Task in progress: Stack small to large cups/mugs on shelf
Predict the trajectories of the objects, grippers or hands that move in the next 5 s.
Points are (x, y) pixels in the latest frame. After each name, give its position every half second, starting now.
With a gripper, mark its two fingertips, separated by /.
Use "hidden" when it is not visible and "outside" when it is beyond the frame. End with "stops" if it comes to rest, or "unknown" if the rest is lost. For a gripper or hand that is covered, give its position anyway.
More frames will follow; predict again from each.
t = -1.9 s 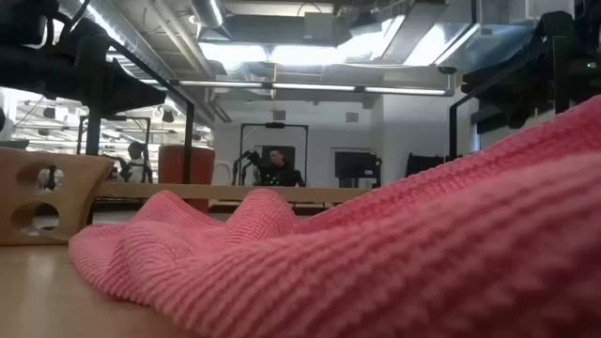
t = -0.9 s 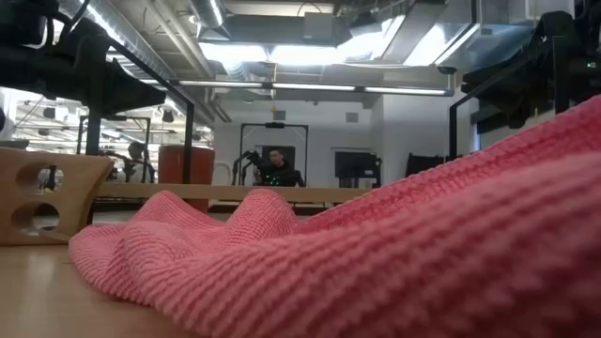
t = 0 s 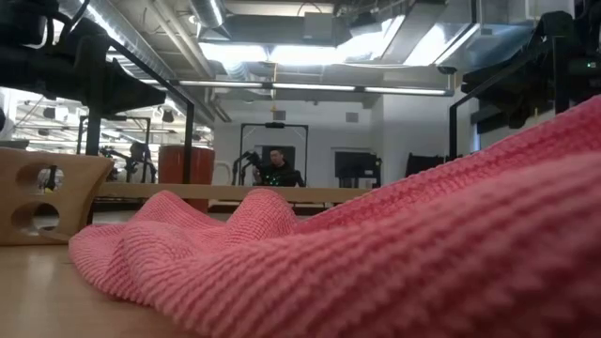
robot's left gripper: (164, 101)/(164, 99) (164, 101)/(164, 99) (164, 101)/(164, 99) (164, 101)/(164, 99) (166, 72)/(166, 64) (161, 54)/(161, 45) (157, 33)/(156, 24) outside (180, 75)/(185, 73) (162, 125)/(167, 125) (176, 125)/(180, 125)

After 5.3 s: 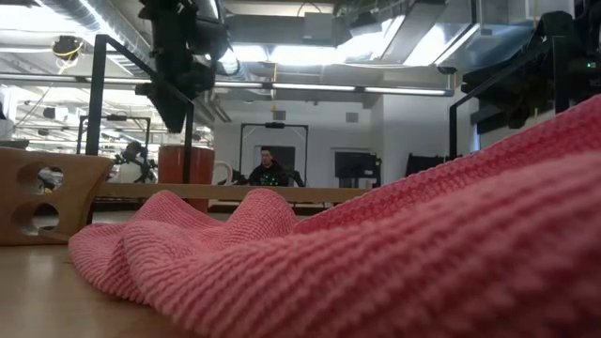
red mug with white handle: (188, 177) (188, 177) (188, 177) (187, 177) (187, 177) (186, 177) (190, 177) (199, 173) (219, 149) (248, 113) (257, 95)
robot's left gripper: (173, 134)/(177, 134) (175, 137)/(179, 137) (174, 136)/(182, 137) (163, 150)/(172, 151) (165, 159)/(174, 160) (172, 159)/(176, 159) (176, 159)/(177, 159) (185, 149)/(185, 149) (201, 130)/(201, 130) (227, 96)/(227, 96) (235, 80)/(235, 80)

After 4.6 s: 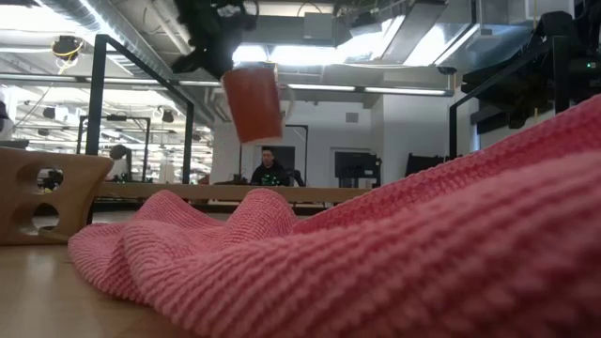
red mug with white handle: (254, 105) (257, 93) (245, 87) (249, 111) (233, 121) (229, 123) (211, 131) stops
robot's left gripper: (233, 90)/(233, 90) (235, 78)/(235, 77) (213, 72)/(213, 72) (218, 92)/(218, 92) (222, 97)/(222, 97) (232, 99)/(232, 98) (218, 112)/(218, 112) (222, 112)/(221, 112) (222, 113)/(221, 112) (221, 109)/(221, 109) (227, 110)/(224, 106)

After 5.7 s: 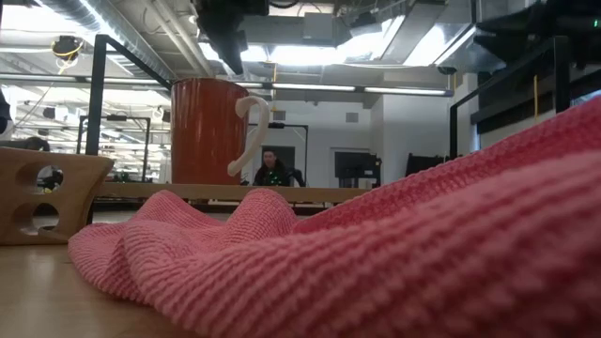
robot's left gripper: (238, 75)/(236, 71) (226, 84)/(224, 81) (211, 68)/(213, 65) (149, 86)/(155, 83) (138, 80)/(144, 77) (155, 72)/(161, 68) (156, 68)/(162, 63) (143, 68)/(150, 63) (143, 58)/(149, 52) (129, 90)/(136, 84) (121, 103)/(127, 96)
robot's right gripper: (476, 23)/(474, 34) outside/(424, 6) outside (336, 12)/(342, 22) (327, 21)/(332, 30) (327, 21)/(332, 30) (327, 21)/(332, 31) (327, 21)/(332, 31) outside/(290, 8) (280, 1)/(282, 14) (289, 21)/(290, 34)

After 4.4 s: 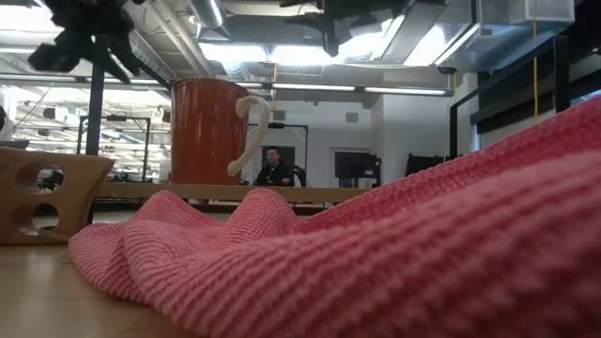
robot's left gripper: (130, 84)/(136, 78) (120, 106)/(127, 99) (116, 101)/(122, 94) (118, 127)/(124, 119) (116, 143)/(123, 135) (136, 125)/(141, 116) (147, 148)/(152, 139) (152, 147)/(156, 137) (155, 153)/(160, 143) (158, 154)/(162, 145) (162, 151)/(166, 143)
robot's right gripper: (281, 4)/(283, 16) (289, 20)/(290, 34) (293, 40)/(293, 51) (315, 83)/(318, 92) (301, 102)/(306, 111) (278, 101)/(283, 112) (278, 108)/(285, 119) (281, 127)/(289, 137) (278, 122)/(287, 133) (273, 130)/(274, 131) (273, 130)/(273, 131)

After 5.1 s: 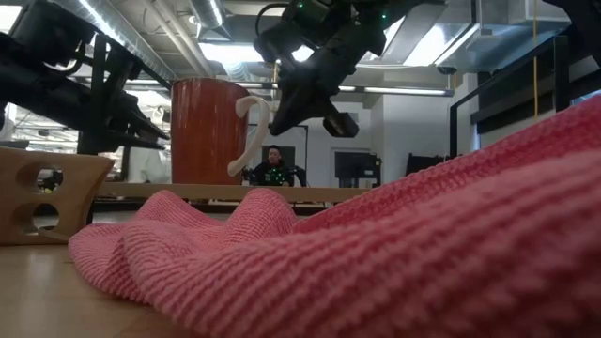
wooden shelf with black frame: (327, 169) (327, 169) (327, 169) (327, 169) (327, 169) (335, 168) (342, 169) stops
robot's left gripper: (163, 149)/(166, 142) (169, 143)/(169, 142) (174, 131)/(174, 130) (176, 121)/(177, 120) (182, 124)/(182, 123) (200, 128)/(201, 127) (211, 135)/(211, 133) (198, 140)/(198, 138) (190, 152)/(190, 151) (172, 143)/(172, 142) (173, 139)/(173, 137)
robot's right gripper: (273, 132)/(274, 133) (275, 133)/(276, 133) (268, 121)/(268, 121) (259, 110)/(260, 111) (251, 97)/(252, 98) (232, 101)/(233, 102) (233, 103)/(235, 105) (237, 103)/(238, 105) (237, 102)/(238, 104) (247, 112)/(247, 114) (247, 115)/(248, 117)

